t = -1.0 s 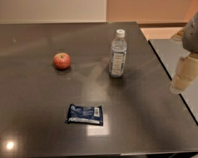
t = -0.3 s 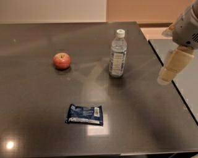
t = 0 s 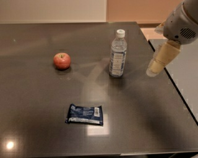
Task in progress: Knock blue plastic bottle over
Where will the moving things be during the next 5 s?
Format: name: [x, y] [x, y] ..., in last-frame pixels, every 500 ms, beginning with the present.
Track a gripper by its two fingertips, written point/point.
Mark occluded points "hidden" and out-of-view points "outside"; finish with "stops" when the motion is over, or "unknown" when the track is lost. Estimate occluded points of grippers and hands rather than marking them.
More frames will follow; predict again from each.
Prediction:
clear plastic bottle with blue label: [118, 54] [118, 54] [118, 54] [118, 54] [118, 54] [118, 54] [118, 54] [118, 52] [120, 48] [123, 51] [121, 53]
robot gripper with tan fingers: [150, 74]/[156, 30] [141, 66]/[150, 28] [134, 61]/[144, 27] [129, 62]/[137, 31] [123, 63]/[130, 34] [120, 62]/[126, 36] [117, 59]/[122, 44] [116, 55]/[120, 45] [118, 52]/[122, 41] [120, 54]/[122, 44] [117, 56]/[119, 46]

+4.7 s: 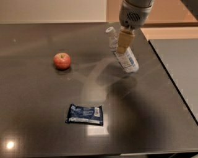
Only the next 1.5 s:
clear plastic bottle with blue label: [123, 52] [120, 54] [118, 56] [117, 55]
robot gripper with tan fingers: [119, 55]/[121, 44] [116, 56]/[118, 46] [114, 59]/[116, 49] [113, 58]/[115, 48]

